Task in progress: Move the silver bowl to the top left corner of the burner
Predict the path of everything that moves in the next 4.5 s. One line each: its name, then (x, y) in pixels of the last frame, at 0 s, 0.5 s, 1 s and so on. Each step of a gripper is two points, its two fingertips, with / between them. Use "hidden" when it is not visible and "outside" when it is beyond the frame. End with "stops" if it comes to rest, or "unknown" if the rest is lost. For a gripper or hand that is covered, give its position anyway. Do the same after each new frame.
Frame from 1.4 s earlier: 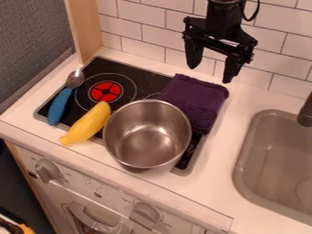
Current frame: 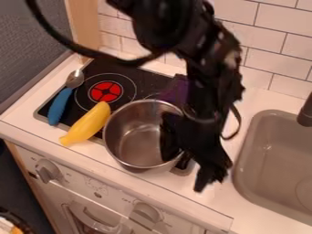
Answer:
silver bowl: (147, 136) (148, 131) (146, 102) (144, 74) (129, 57) (117, 61) (113, 61) (115, 61) stops
black robot gripper: (165, 161)/(197, 191) (167, 157)/(190, 185) (169, 124)/(186, 143) (172, 91)/(181, 100) (156, 69)/(160, 72) (142, 69)/(146, 72) (136, 68)/(140, 71) (139, 49)/(164, 58) (137, 65)/(169, 77) (137, 68)/(168, 80)

